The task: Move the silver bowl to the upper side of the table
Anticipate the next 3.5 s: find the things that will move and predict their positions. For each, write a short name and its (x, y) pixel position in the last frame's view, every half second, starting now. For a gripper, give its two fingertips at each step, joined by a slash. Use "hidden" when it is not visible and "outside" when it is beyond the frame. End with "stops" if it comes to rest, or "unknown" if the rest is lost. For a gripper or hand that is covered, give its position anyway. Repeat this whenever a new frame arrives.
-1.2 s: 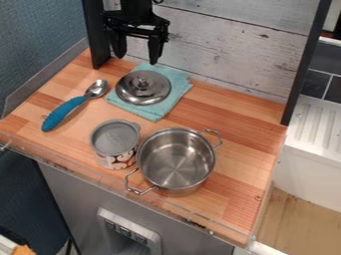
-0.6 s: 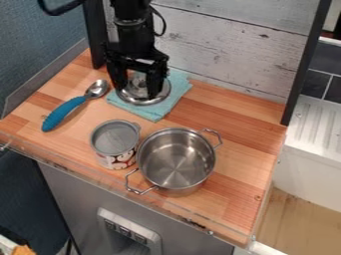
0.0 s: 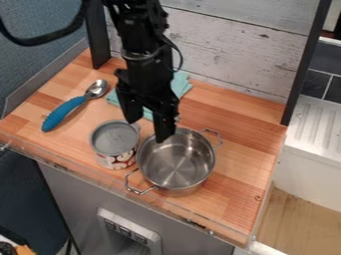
silver pot with two handles: (176, 161) (176, 161) (176, 161) (178, 153) (192, 125) (209, 100) (210, 105) (210, 110)
black robot gripper: (132, 123)/(160, 142) (142, 127)/(167, 150) (149, 140)/(172, 160) (150, 138)/(161, 147) (160, 117)/(166, 120) (178, 98)/(184, 101) (178, 103)/(187, 107) (175, 108)/(188, 114)

